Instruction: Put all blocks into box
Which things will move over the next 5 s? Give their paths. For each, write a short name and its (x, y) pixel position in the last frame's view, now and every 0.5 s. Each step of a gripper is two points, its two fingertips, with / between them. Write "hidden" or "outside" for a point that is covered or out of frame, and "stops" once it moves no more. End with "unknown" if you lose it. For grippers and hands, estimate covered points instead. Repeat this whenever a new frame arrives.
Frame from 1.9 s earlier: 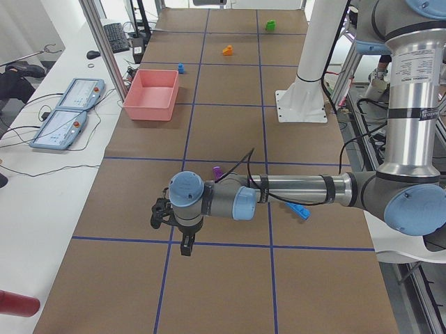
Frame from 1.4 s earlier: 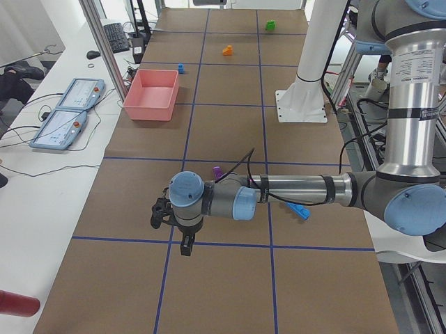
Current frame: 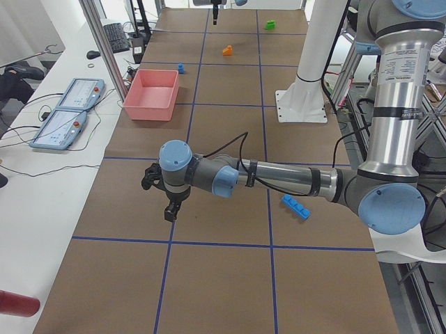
orange block: (227, 51) (227, 51) (227, 51) (225, 47) (220, 39) (215, 31) (208, 25) (202, 19) (196, 15) (188, 18) (175, 31)
purple block: hidden hidden hidden hidden hidden (219, 176) (219, 176) (219, 176) (219, 176) (220, 173) (222, 164)
robot's left gripper: (174, 218)/(184, 196) (174, 212)/(184, 192) (174, 209)/(184, 189) (173, 207)/(184, 187) (177, 193)/(188, 175) (188, 172)/(202, 159) (201, 168)/(218, 159) (208, 174)/(224, 167) (209, 181)/(226, 173) (212, 182)/(225, 176) (220, 174)/(225, 170)
robot's right gripper: (214, 24)/(214, 18) (222, 42)/(221, 35) (227, 50)/(226, 44) (228, 52)/(227, 47) (224, 45)/(224, 42) (216, 32)/(216, 30) (209, 26)/(209, 24) (203, 19)/(203, 18) (198, 15)/(199, 14) (191, 14)/(192, 12) (182, 21)/(182, 20)

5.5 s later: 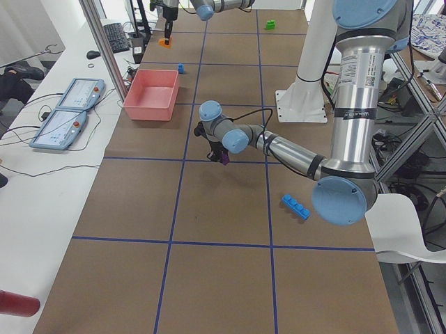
orange block: (164, 42) (160, 64) (160, 80) (161, 93) stops
purple block: (224, 157) (212, 142) (193, 113) (174, 86) (162, 81) (150, 77) (145, 82) (147, 94) (151, 104) stops
robot's left gripper: (221, 162)/(226, 157) (210, 149)/(215, 143) (192, 119)/(197, 114) (180, 90)/(182, 84) (166, 83)/(167, 76) (155, 81)/(155, 76) (151, 87)/(152, 81) (149, 93)/(149, 88) (149, 94)/(150, 82) (150, 88)/(151, 75) (160, 77)/(161, 63)
robot's right gripper: (167, 44)/(168, 42) (161, 66)/(162, 63) (158, 77)/(158, 73) (157, 69)/(158, 60) (170, 58)/(169, 50) (177, 57)/(174, 49) (178, 60)/(176, 53) (178, 66)/(176, 58) (179, 71)/(178, 63) (177, 71)/(176, 67) (173, 58)/(173, 56)

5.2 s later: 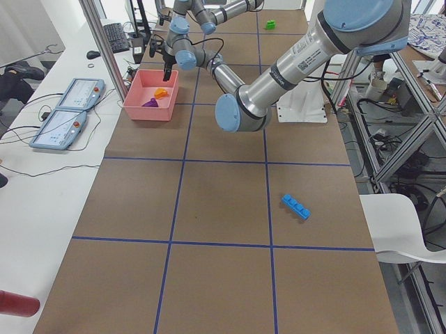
small blue block: hidden hidden (158, 70) (161, 74) (164, 80) (167, 87) stops
robot's left gripper: (164, 81)/(166, 67) (179, 99)/(184, 87) (198, 131)/(208, 120) (219, 167)/(232, 156) (249, 201)/(261, 187) (264, 212)/(274, 195) (275, 206)/(284, 190) (283, 209)/(292, 193) (287, 212)/(296, 196) (290, 208)/(299, 193) (292, 208)/(299, 195)
robot's right gripper: (170, 54)/(170, 51) (162, 57)/(162, 54) (155, 68)/(156, 65) (153, 74)/(154, 69) (156, 72)/(159, 64) (163, 71)/(166, 63) (171, 67)/(173, 59) (186, 55)/(187, 48) (202, 38)/(202, 32) (206, 26)/(206, 20) (209, 19)/(208, 14)

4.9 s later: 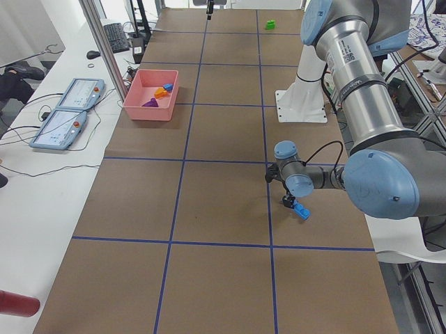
long blue block: (295, 207) (297, 202) (298, 196) (297, 189) (276, 164) (254, 139) (243, 126) (234, 114) (229, 109) stops
robot's left gripper: (291, 208)/(299, 194) (291, 209)/(299, 196) (293, 208)/(298, 200) (296, 193)/(299, 187) (289, 168)/(291, 162) (255, 142)/(256, 136) (235, 121)/(236, 115) (230, 115)/(232, 109) (228, 113)/(230, 107) stops
robot's right gripper: (208, 20)/(207, 14) (209, 19)/(208, 13) (209, 18)/(208, 13) (212, 14)/(211, 9) (222, 10)/(220, 4) (234, 12)/(232, 5) (247, 15)/(245, 8) (256, 20)/(252, 14) (262, 23)/(258, 17) (268, 26)/(264, 20) (270, 27)/(266, 21)

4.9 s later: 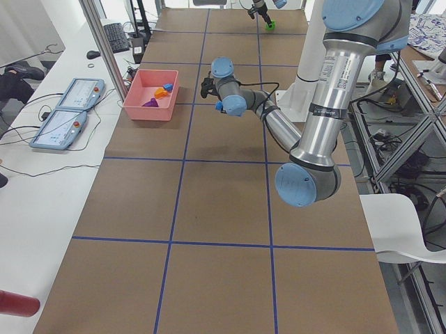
long blue block: (228, 108) (225, 104) (222, 100) (214, 89) (202, 78) (185, 75) (171, 79) (160, 83) (162, 89) (164, 95) hidden
green block: (270, 25) (271, 25) (271, 26) (272, 22) (272, 17) (264, 10) hidden hidden hidden hidden hidden
robot's left gripper: (228, 112)/(229, 106) (228, 112)/(229, 106) (224, 107)/(225, 101) (214, 89)/(215, 83) (204, 80)/(204, 74) (186, 78)/(186, 72) (171, 75)/(169, 69) (160, 85)/(156, 79) (160, 91)/(154, 82) (154, 95)/(144, 81) (140, 94)/(130, 79)
robot's right gripper: (270, 27)/(266, 21) (270, 27)/(266, 22) (270, 27)/(268, 25) (271, 25)/(269, 23) (272, 18)/(271, 16) (264, 11)/(262, 8) (252, 2)/outside outside outside outside outside

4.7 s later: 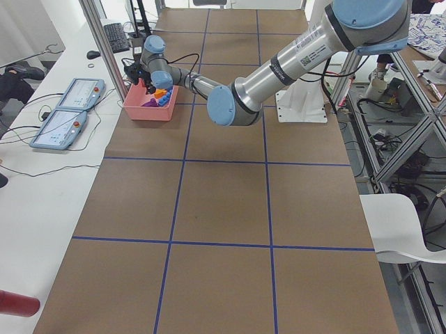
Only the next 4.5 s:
green block: hidden hidden hidden (163, 53) (160, 68) hidden hidden hidden hidden (160, 97)
robot's left gripper: (147, 94)/(137, 80) (135, 98)/(127, 83) (128, 112)/(127, 97) (128, 135)/(133, 120) (134, 148)/(142, 133) (143, 155)/(152, 140) (148, 165)/(160, 151) (148, 174)/(163, 160) (149, 182)/(166, 166) (155, 195)/(171, 177)
robot's right gripper: outside outside (179, 21)/(179, 19) (159, 54)/(160, 51) (156, 71)/(157, 68) (153, 73)/(157, 68) (157, 61)/(163, 52) (174, 34)/(176, 25) (195, 6)/outside outside

